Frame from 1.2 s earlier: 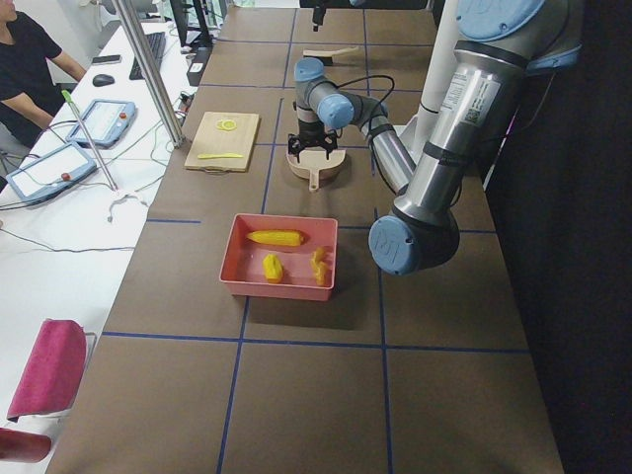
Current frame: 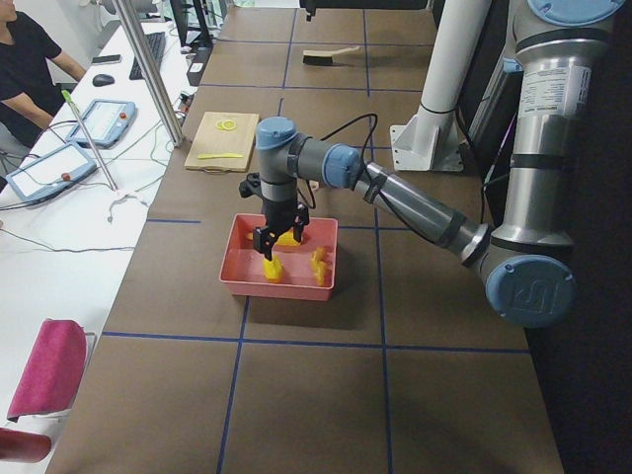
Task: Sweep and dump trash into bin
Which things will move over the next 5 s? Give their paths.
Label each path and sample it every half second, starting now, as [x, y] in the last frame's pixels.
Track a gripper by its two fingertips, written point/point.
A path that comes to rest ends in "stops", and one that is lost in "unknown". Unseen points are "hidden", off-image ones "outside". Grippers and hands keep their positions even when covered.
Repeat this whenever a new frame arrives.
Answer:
robot's left gripper: [267, 280]/[293, 260] [266, 328]/[286, 299] [277, 364]/[290, 327] [282, 358]/[288, 319] [269, 365]/[271, 326] [271, 368]/[275, 331] [283, 353]/[289, 317] [291, 350]/[297, 314] [292, 347]/[296, 311] [292, 352]/[295, 316] [292, 355]/[295, 318]
robot's right gripper: [311, 15]/[313, 10] [320, 6]/outside [324, 7]/outside stops

